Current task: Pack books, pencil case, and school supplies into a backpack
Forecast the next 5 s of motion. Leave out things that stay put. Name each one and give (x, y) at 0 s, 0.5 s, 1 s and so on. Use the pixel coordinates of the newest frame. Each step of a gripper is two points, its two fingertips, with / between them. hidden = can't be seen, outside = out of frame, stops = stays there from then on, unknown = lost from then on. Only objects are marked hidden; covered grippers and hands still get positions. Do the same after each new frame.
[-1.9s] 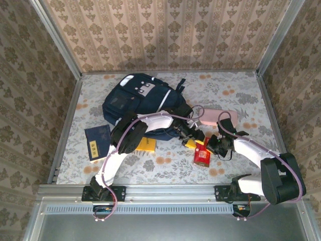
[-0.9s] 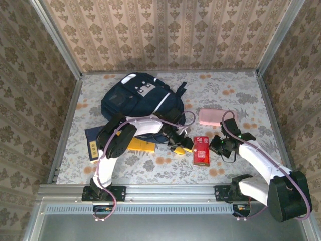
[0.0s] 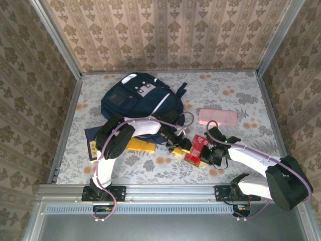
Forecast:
small red box: (197, 151) (196, 149) (196, 149) (196, 149) (196, 147) (197, 140) (199, 133) (197, 129) (195, 126) stops
left gripper: (191, 152)/(183, 154) (189, 151)/(184, 154) (188, 150)/(185, 154) (188, 149)/(186, 153) (187, 150)/(185, 153) (190, 142)/(190, 147) (193, 135)/(194, 141) (193, 133)/(194, 139) (187, 121)/(183, 127) (174, 106)/(170, 111) (164, 99)/(161, 101)
right gripper: (201, 157)/(204, 164) (199, 156)/(200, 162) (199, 155)/(199, 161) (199, 155)/(199, 161) (200, 148)/(205, 156) (199, 140)/(206, 152) (200, 133)/(207, 147) (202, 130)/(206, 139) (200, 127)/(202, 134) stops

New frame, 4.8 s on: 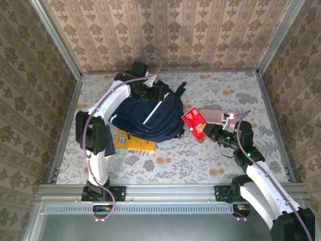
navy backpack: (142, 107) (143, 107) (143, 106) (147, 107) (148, 104) (149, 102) (149, 99) (149, 98) (149, 98) (146, 101) (145, 102)
small red box: (196, 126) (196, 127) (195, 129) (195, 129) (180, 117) hidden hidden hidden hidden hidden hidden
left gripper: (164, 96)/(161, 99) (165, 105)/(161, 106) (165, 111)/(162, 111) (157, 91)/(156, 94) (153, 82)/(154, 86) (154, 78)/(156, 81) (151, 73)/(153, 77) (148, 72)/(150, 75) (151, 73)/(151, 77) (159, 84)/(155, 89) (165, 87)/(160, 92)
right gripper: (201, 127)/(203, 133) (201, 128)/(203, 134) (200, 129)/(202, 135) (199, 130)/(201, 136) (184, 115)/(186, 121) (167, 105)/(168, 110) (160, 100)/(162, 105) (163, 96)/(165, 104) (189, 96)/(194, 105) (208, 93)/(216, 102) (214, 96)/(224, 106)

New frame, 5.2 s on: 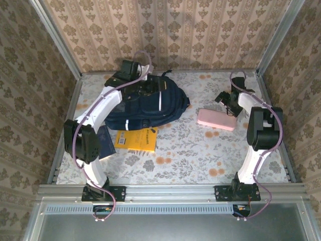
pink pencil case: (217, 119) (203, 130) (200, 137) (197, 143) (197, 143) (196, 144) (190, 148) (188, 150) (188, 150) (188, 150) (187, 145)
left gripper: (166, 85)/(161, 89) (165, 93)/(159, 98) (171, 104)/(165, 109) (175, 112)/(168, 116) (166, 106)/(161, 110) (155, 102)/(150, 106) (154, 100)/(149, 105) (153, 99)/(148, 104) (154, 99)/(149, 104) (154, 99)/(149, 104) (162, 103)/(157, 109)
right gripper: (216, 99)/(227, 110) (205, 113)/(217, 126) (204, 114)/(216, 127) (199, 116)/(211, 127) (185, 122)/(195, 124) (190, 137)/(202, 140) (186, 146)/(202, 154) (179, 149)/(197, 154) (177, 151)/(196, 152) (177, 153)/(196, 153) (177, 150)/(195, 150)

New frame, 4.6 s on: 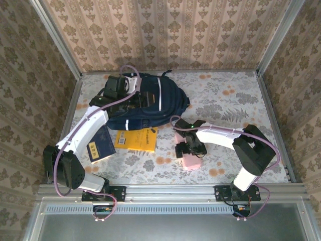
pink pencil case: (188, 150) (186, 144) (185, 138) (183, 130) (180, 117) (177, 105) (180, 98) (182, 98) (188, 101) (198, 108) (198, 114)
left gripper: (154, 99)/(149, 104) (164, 105)/(159, 110) (173, 110)/(169, 117) (179, 112)/(175, 120) (170, 100)/(168, 108) (163, 89)/(161, 97) (163, 83)/(161, 92) (165, 84)/(163, 94) (166, 85)/(163, 96) (164, 75)/(160, 82) (167, 85)/(161, 90)
right gripper: (177, 154)/(197, 154) (177, 149)/(195, 149) (176, 144)/(193, 145) (177, 138)/(192, 140) (186, 126)/(196, 134) (192, 114)/(197, 128) (190, 106)/(192, 122) (191, 106)/(194, 120) (198, 107)/(201, 119) (207, 113)/(210, 124) (207, 118)/(209, 127)

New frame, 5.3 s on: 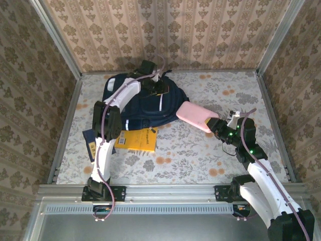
navy backpack: (145, 102) (147, 102) (157, 104) (162, 106) (167, 109) (171, 111) (175, 113) (177, 114) stops
pink pencil case: (198, 117) (202, 116) (213, 116) (191, 112) (177, 110) hidden hidden hidden hidden hidden hidden
left gripper: (169, 90)/(161, 94) (170, 91)/(166, 94) (168, 86)/(166, 89) (170, 83)/(168, 87) (171, 82)/(168, 86) (170, 81)/(165, 86) (170, 80)/(162, 86) (151, 99)/(144, 107) (137, 118)/(130, 128) (130, 133)/(122, 147) (130, 137)/(118, 155)
right gripper: (206, 121)/(209, 129) (210, 121)/(213, 128) (217, 121)/(220, 128) (198, 117)/(201, 124) (186, 115)/(190, 122) (190, 117)/(195, 123) (195, 118)/(200, 125) (207, 116)/(212, 124) (195, 121)/(201, 129) (155, 134)/(163, 138) (147, 134)/(156, 132)

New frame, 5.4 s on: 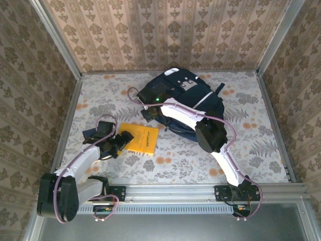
yellow book: (137, 139) (139, 145) (140, 151) (140, 152) (140, 152) (140, 151) (143, 145) (147, 129) (146, 119) (143, 115) (141, 102)
left gripper: (132, 137)/(120, 153) (133, 136)/(122, 152) (135, 136)/(123, 151) (136, 137)/(124, 151) (136, 137)/(124, 150) (136, 136)/(126, 149) (139, 130)/(130, 142) (142, 117)/(135, 127) (143, 111)/(139, 118) (142, 106)/(139, 111) (141, 92)/(138, 97)
right gripper: (145, 119)/(155, 118) (149, 132)/(156, 132) (152, 144)/(157, 143) (148, 138)/(154, 140) (144, 138)/(151, 141) (145, 137)/(149, 140) (149, 132)/(151, 136) (157, 116)/(155, 122) (158, 107)/(155, 113) (164, 110)/(171, 120) (155, 112)/(159, 123)

